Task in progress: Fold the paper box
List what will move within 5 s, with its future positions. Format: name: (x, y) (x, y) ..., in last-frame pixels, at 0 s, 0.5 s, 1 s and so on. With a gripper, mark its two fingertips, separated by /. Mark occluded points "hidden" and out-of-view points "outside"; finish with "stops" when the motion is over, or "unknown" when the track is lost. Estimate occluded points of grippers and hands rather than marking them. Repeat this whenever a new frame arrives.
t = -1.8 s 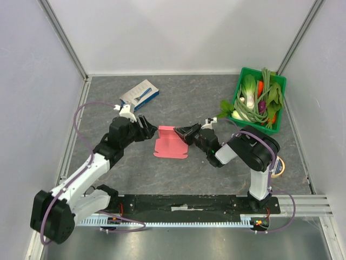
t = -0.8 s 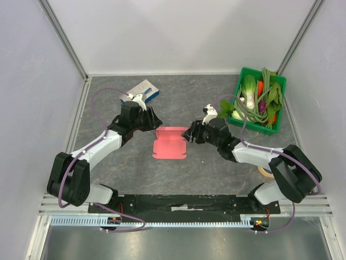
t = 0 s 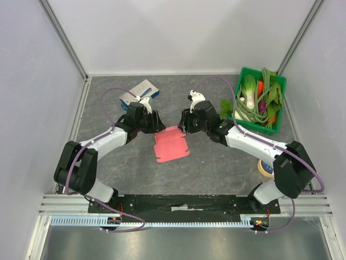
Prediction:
robot's left gripper: (158, 128)/(165, 127) (151, 140)/(158, 140) (155, 142)/(159, 142) (154, 136)/(159, 136) (154, 136)/(158, 137) (156, 132)/(157, 132) stops
robot's right gripper: (179, 126)/(187, 124) (182, 128)/(191, 126) (182, 129)/(190, 126) (181, 129)/(190, 127) (181, 129)/(188, 127) (179, 129)/(185, 127) (179, 128)/(183, 128) (178, 133)/(184, 132) (179, 132)/(185, 131) (177, 131)/(183, 131) (177, 125)/(181, 127)

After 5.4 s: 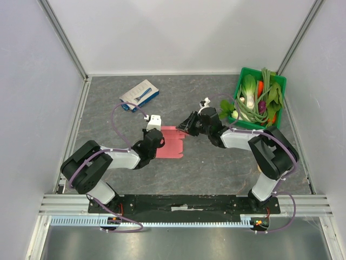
robot's right gripper: (177, 127)/(179, 128) (177, 129)/(177, 129) (177, 130)/(177, 130) (185, 132)/(192, 132) (185, 144)/(190, 144) (184, 138)/(187, 138) (182, 138)/(184, 138) (182, 138)/(186, 139) (181, 137)/(184, 138) (181, 137)/(181, 137) (178, 137)/(178, 137)

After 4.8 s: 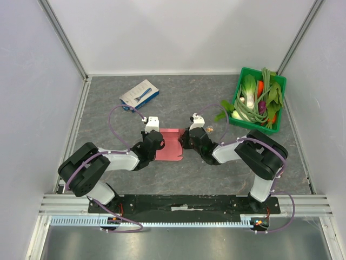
robot's right gripper: (179, 138)/(179, 138) (174, 138)/(176, 138) (172, 139)/(175, 139) (188, 138)/(194, 138) (182, 138)/(187, 137) (179, 136)/(179, 136) (175, 136)/(175, 136) (178, 139)/(185, 137) (194, 129)/(199, 126) (187, 136)/(191, 131) (181, 138)/(182, 137)

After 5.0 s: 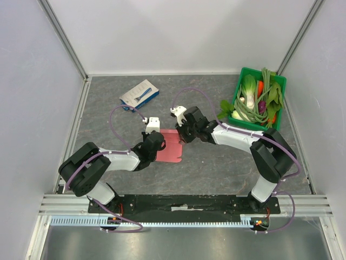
robot's right gripper: (180, 138)/(182, 137) (174, 145)/(179, 139) (176, 145)/(179, 140) (177, 138)/(177, 138) (182, 133)/(182, 133) (179, 135)/(181, 133) (176, 138)/(179, 135) (176, 132)/(180, 129) (178, 127)/(178, 127) (180, 128)/(180, 128) (181, 127)/(181, 127)

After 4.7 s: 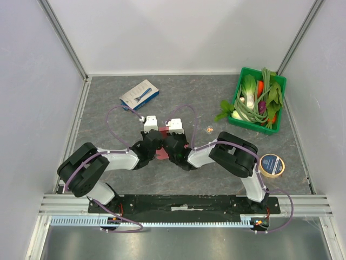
pink paper box: (170, 142) (173, 144) (176, 146) (176, 146) (177, 145) (179, 140) (182, 133) (185, 133) (187, 140) (189, 148) (189, 147)
robot's left gripper: (156, 135)/(156, 135) (159, 136)/(159, 136) (161, 137)/(161, 137) (160, 137)/(160, 137) (162, 141)/(162, 141) (161, 144)/(161, 144) (162, 151)/(173, 149) (158, 135)/(168, 138) (150, 146)/(159, 148) (147, 153)/(157, 154) (160, 138)/(172, 138)
robot's right gripper: (181, 128)/(181, 128) (183, 131)/(188, 130) (187, 135)/(199, 130) (182, 140)/(196, 133) (189, 150)/(201, 152) (187, 150)/(189, 151) (190, 136)/(190, 136) (202, 125)/(202, 125) (197, 140)/(197, 140) (182, 138)/(190, 127) (203, 152)/(214, 144)

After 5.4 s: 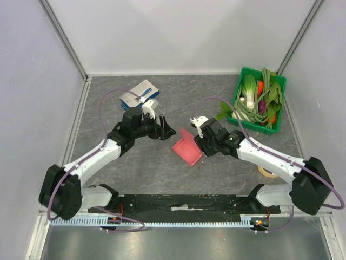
pink paper box: (189, 147) (184, 147) (180, 150) (176, 152) (175, 153) (175, 153) (174, 153) (175, 152) (176, 151) stops
robot's left gripper: (165, 130)/(175, 132) (159, 144)/(168, 147) (159, 146)/(166, 147) (155, 144)/(164, 145) (155, 144)/(161, 145) (153, 144)/(161, 146) (156, 144)/(163, 146) (158, 144)/(162, 146) (161, 147)/(162, 148) (163, 145)/(163, 145) (161, 142)/(161, 142)
robot's right gripper: (202, 152)/(209, 147) (192, 142)/(192, 142) (181, 138)/(181, 138) (181, 149)/(181, 135) (191, 145)/(196, 137) (190, 146)/(194, 141) (188, 143)/(189, 142) (189, 142)/(189, 142) (190, 141)/(190, 141) (189, 141)/(190, 141) (188, 138)/(188, 138)

